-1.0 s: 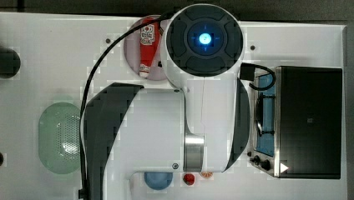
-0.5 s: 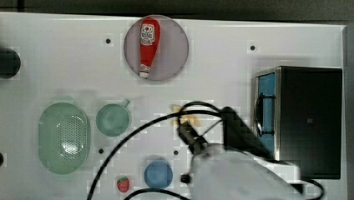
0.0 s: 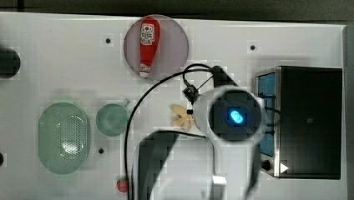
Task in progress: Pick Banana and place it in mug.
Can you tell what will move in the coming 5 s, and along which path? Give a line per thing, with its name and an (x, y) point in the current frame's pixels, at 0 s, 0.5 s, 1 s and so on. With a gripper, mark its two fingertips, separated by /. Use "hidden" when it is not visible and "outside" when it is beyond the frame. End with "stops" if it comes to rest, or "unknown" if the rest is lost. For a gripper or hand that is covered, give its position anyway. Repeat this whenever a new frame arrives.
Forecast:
peeled yellow banana: (184, 117) (184, 117) (184, 117) hidden hidden hidden hidden (95, 138) (113, 135) hidden hidden
gripper: (216, 123)/(194, 99) (202, 129)/(180, 118) (196, 121)/(174, 112) (191, 124)/(175, 118) (188, 118)/(179, 115) (193, 120)/(181, 116) (142, 109)/(127, 103) (91, 136)/(79, 129) (113, 136)/(101, 127) (116, 131)/(96, 115) (126, 128)/(103, 106)

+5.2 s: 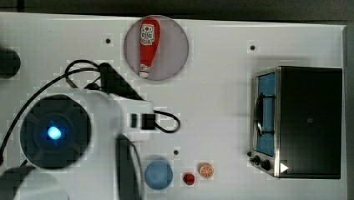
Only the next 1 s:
gripper: (132, 125)/(107, 98) (205, 141)/(184, 108) (216, 141)/(194, 108)

